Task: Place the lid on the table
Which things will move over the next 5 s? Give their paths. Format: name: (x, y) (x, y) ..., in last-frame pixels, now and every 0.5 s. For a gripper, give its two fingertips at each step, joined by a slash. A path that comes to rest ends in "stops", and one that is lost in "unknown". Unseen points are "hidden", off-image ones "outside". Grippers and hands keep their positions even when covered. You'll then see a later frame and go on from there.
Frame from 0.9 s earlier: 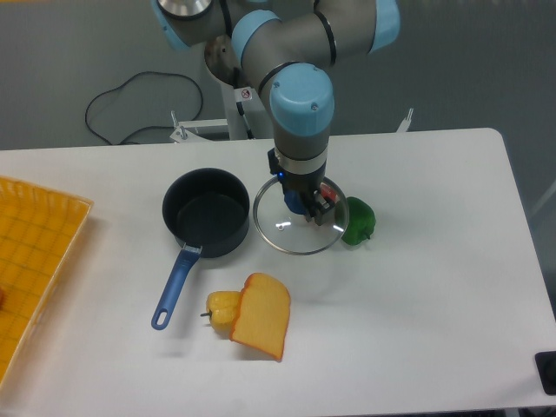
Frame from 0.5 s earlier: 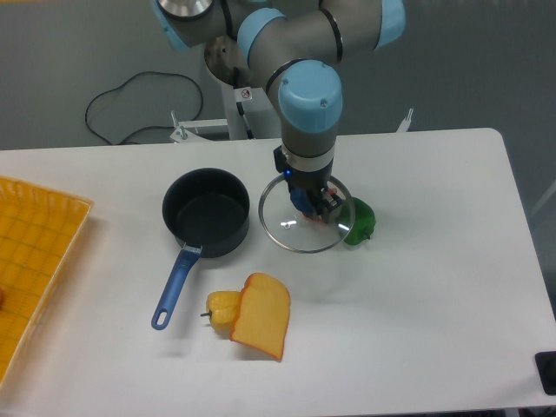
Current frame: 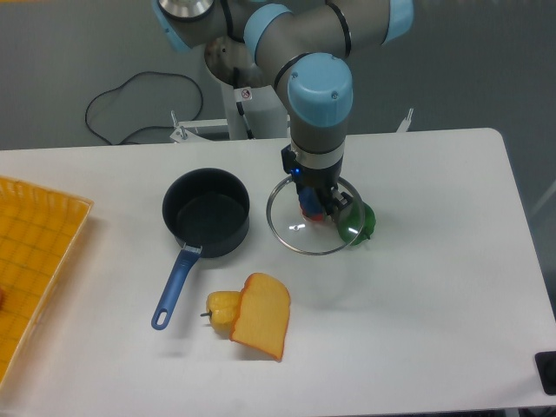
glass lid with blue knob: (315, 214) (327, 225) (347, 242) (362, 267) (362, 285) (358, 296) (353, 300) (351, 301) stops
gripper: (321, 214)/(306, 198) (332, 225)/(317, 210) (355, 240)/(338, 226) (371, 264)/(352, 253) (375, 282)/(355, 273) (365, 291)/(345, 283) (362, 293)/(342, 285) (361, 295)/(341, 287) (361, 296)/(340, 287) (359, 297)/(339, 288) (358, 298)/(336, 289)

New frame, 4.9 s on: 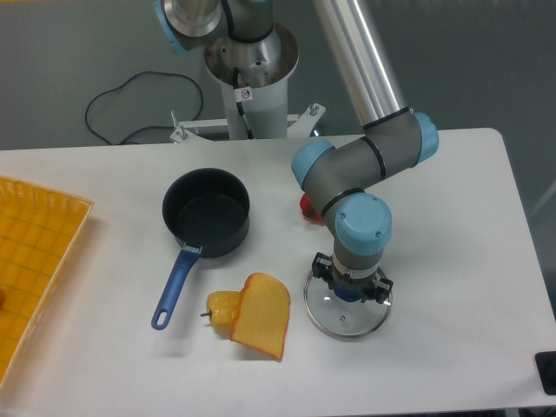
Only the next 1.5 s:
gripper: (358, 298)/(336, 289) (361, 299)/(332, 287) (367, 302)/(325, 283) (367, 302)/(327, 277)

